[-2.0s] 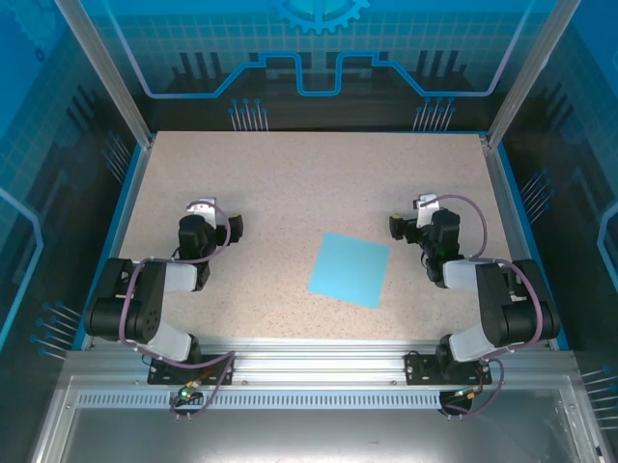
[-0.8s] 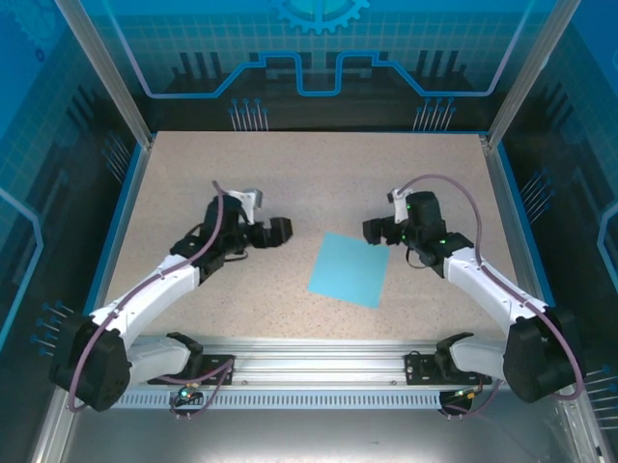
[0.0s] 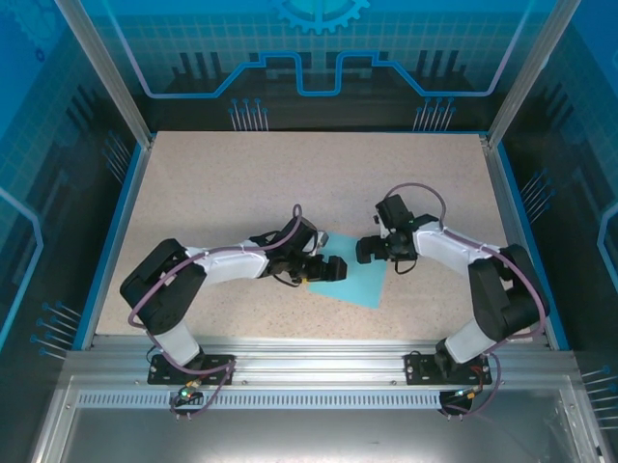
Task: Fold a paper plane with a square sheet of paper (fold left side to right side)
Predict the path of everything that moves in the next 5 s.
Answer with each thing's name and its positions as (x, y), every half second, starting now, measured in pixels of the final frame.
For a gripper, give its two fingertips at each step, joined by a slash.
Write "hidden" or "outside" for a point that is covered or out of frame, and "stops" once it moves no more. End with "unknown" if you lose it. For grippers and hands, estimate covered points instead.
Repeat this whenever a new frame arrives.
light blue paper sheet: (350, 269) (349, 268) (348, 267) (347, 266) (347, 264) (347, 261) (353, 243) (352, 224) (347, 225) (342, 227) (332, 252)
robot's left gripper: (318, 278)/(344, 276) (317, 281)/(344, 279) (319, 281)/(345, 279) (318, 273)/(345, 272) (276, 253)/(300, 246) (270, 254)/(294, 246) (286, 246)/(305, 240) (301, 222)/(314, 221) (312, 222)/(319, 224) (313, 226)/(313, 226) (308, 251)/(309, 251)
robot's right gripper: (364, 256)/(395, 254) (355, 261)/(386, 258) (350, 267)/(374, 264) (354, 268)/(371, 266) (354, 273)/(365, 272) (353, 263)/(360, 264) (360, 245)/(364, 245) (364, 227)/(366, 227) (356, 228)/(357, 227) (356, 226)/(367, 227) (366, 240)/(393, 243)

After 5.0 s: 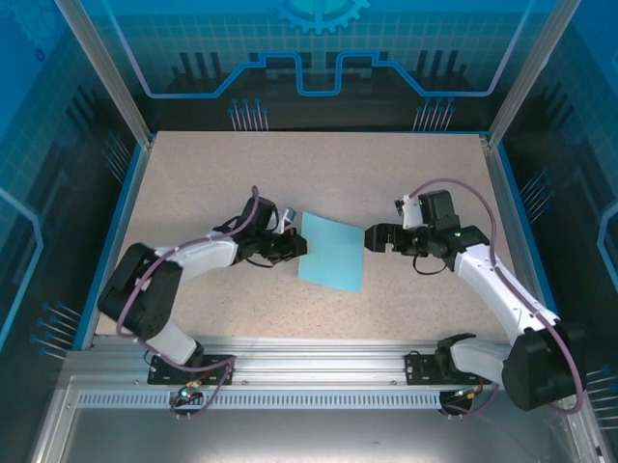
light blue paper sheet: (332, 252) (331, 252) (336, 254) (341, 252) stops
robot's left gripper: (308, 251)/(309, 251) (305, 250)/(309, 249) (310, 251)/(325, 247) (331, 253)/(345, 248) (336, 251)/(343, 248) (330, 251)/(342, 248) (316, 256)/(335, 252) (324, 258)/(340, 255) stops
robot's right gripper: (366, 239)/(393, 242) (357, 249)/(367, 252) (351, 251)/(359, 253) (352, 251)/(360, 254) (344, 239)/(350, 244) (346, 245)/(346, 245) (355, 249)/(355, 249) (359, 250)/(360, 251) (365, 240)/(375, 244) (372, 250)/(382, 253) (372, 251)/(382, 254)

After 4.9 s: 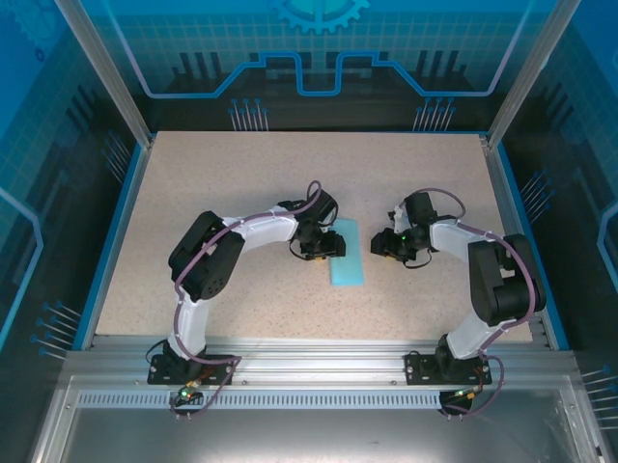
robot's left gripper: (325, 258)/(340, 257) (324, 258)/(340, 257) (325, 258)/(341, 257) (325, 258)/(340, 257) (325, 258)/(340, 258) (324, 259)/(340, 258) (325, 258)/(340, 258) (325, 259)/(340, 258) (324, 258)/(342, 257) (338, 248)/(350, 247) (337, 260)/(348, 258)
robot's right gripper: (372, 251)/(382, 254) (372, 252)/(382, 255) (369, 253)/(378, 256) (362, 255)/(369, 258) (362, 253)/(369, 256) (361, 250)/(368, 253) (361, 250)/(366, 252) (355, 262)/(358, 263) stops

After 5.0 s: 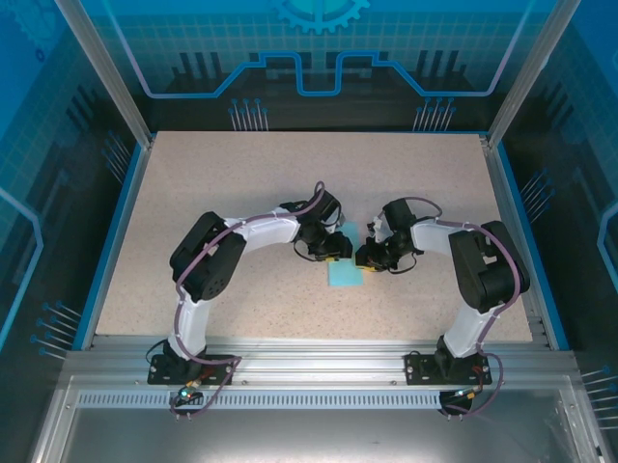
robot's left gripper: (337, 259)/(348, 258) (333, 262)/(344, 261) (333, 262)/(344, 261) (333, 263)/(344, 262) (323, 277)/(336, 276) (329, 264)/(341, 263) (335, 272)/(347, 271) (339, 278)/(351, 279) (342, 284)/(353, 286) (340, 292)/(352, 295) (341, 298)/(353, 301)
robot's right gripper: (356, 266)/(360, 267) (356, 265)/(360, 266) (350, 239)/(353, 241) (348, 243)/(352, 245) stops

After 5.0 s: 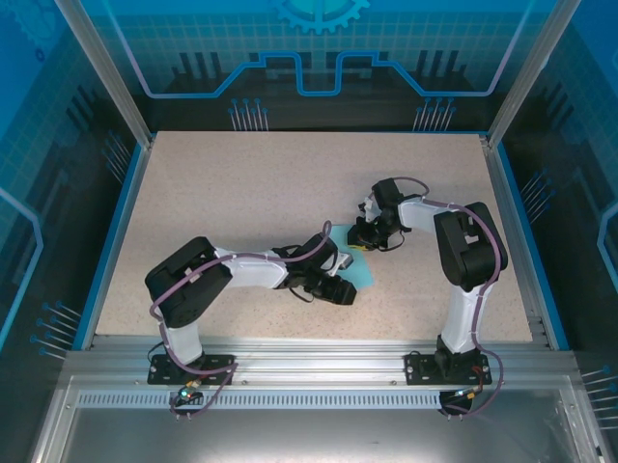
robot's left gripper: (341, 298)/(353, 301) (339, 277)/(351, 279) (343, 278)/(356, 279) (344, 279)/(357, 280) (344, 279)/(357, 280) (340, 275)/(355, 276) (337, 262)/(352, 262) (335, 256)/(350, 256) (331, 239)/(347, 237) (328, 221)/(343, 218) (311, 217)/(327, 213)
robot's right gripper: (348, 246)/(352, 247) (348, 246)/(352, 247) (348, 244)/(353, 246) (371, 254)/(372, 255) (364, 283)/(365, 283) (366, 282)/(367, 283) (366, 282)/(367, 283) (366, 282)/(367, 282) (366, 281)/(367, 281) (366, 280)/(367, 280) (364, 269)/(372, 271)

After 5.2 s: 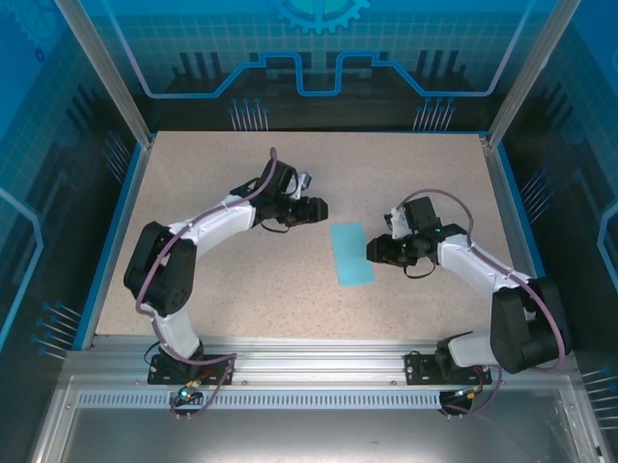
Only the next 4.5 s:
robot's left gripper: (310, 219)/(326, 216) (337, 270)/(353, 269) (340, 279)/(356, 278) (341, 280)/(357, 279) (341, 280)/(357, 279) (341, 280)/(356, 279) (341, 280)/(356, 279) (338, 281)/(354, 280) (329, 275)/(348, 278) (350, 270)/(373, 283)
robot's right gripper: (367, 256)/(378, 258) (369, 259)/(381, 262) (371, 261)/(383, 264) (366, 261)/(377, 264) (367, 269)/(377, 272) (365, 272)/(375, 275) (362, 273)/(372, 276) (358, 266)/(367, 270) (353, 258)/(362, 262) (351, 252)/(359, 257)

